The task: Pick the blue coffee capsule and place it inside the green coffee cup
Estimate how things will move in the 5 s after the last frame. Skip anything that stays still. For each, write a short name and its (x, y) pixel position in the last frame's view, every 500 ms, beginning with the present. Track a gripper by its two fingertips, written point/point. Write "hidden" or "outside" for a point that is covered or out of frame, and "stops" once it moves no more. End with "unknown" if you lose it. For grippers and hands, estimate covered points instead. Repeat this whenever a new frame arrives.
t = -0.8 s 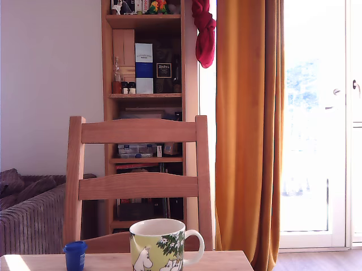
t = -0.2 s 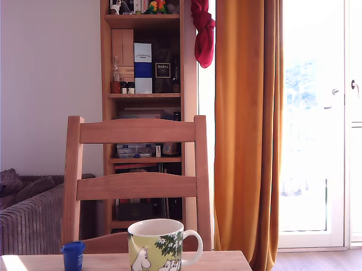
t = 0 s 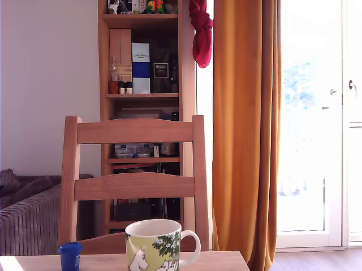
blue coffee capsule: (70, 257) (71, 257) (71, 257) (71, 257) (71, 257) (71, 257) (71, 257) (71, 257) (72, 257) (97, 236) (127, 209)
black robot gripper: outside outside (36, 260)/(59, 253) (38, 245)/(69, 241) (44, 237)/(80, 234) (48, 247)/(84, 244) (52, 250)/(87, 247) (53, 263)/(89, 259) (62, 260)/(84, 258) (88, 238)/(108, 235) (119, 212)/(139, 206)

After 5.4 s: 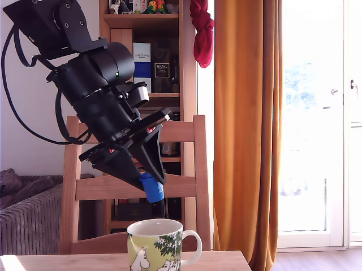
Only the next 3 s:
blue coffee capsule: (152, 187) (145, 204) (143, 226) (147, 237) hidden hidden hidden
black robot gripper: (144, 190)/(163, 183) (136, 207)/(157, 202) (130, 224)/(154, 218) (127, 224)/(151, 219) (102, 212)/(124, 207) (48, 185)/(72, 181) (5, 164)/(31, 159)

